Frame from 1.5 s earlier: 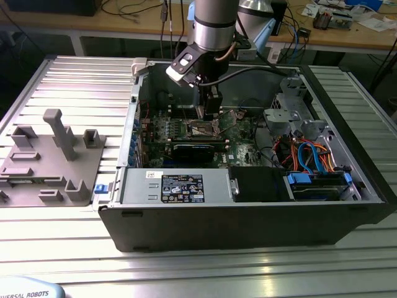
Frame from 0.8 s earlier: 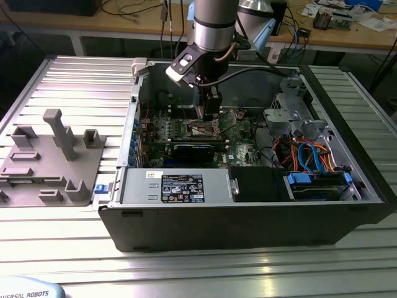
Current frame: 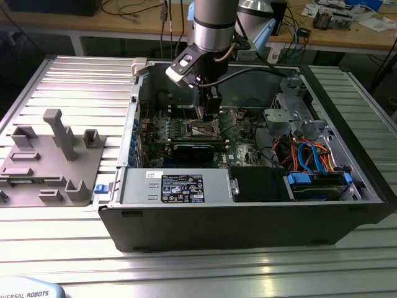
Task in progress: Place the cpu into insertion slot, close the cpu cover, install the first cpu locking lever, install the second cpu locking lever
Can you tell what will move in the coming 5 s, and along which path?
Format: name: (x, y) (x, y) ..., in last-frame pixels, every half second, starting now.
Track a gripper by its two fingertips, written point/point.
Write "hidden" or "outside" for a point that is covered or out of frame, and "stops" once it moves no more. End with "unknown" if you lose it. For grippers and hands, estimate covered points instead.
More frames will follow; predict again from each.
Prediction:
gripper: (208, 119)/(204, 107) (208, 119)/(204, 107) (208, 120)/(204, 108) (208, 120)/(204, 109) (207, 121)/(204, 109) (207, 121)/(204, 110) (207, 126)/(203, 114) stops

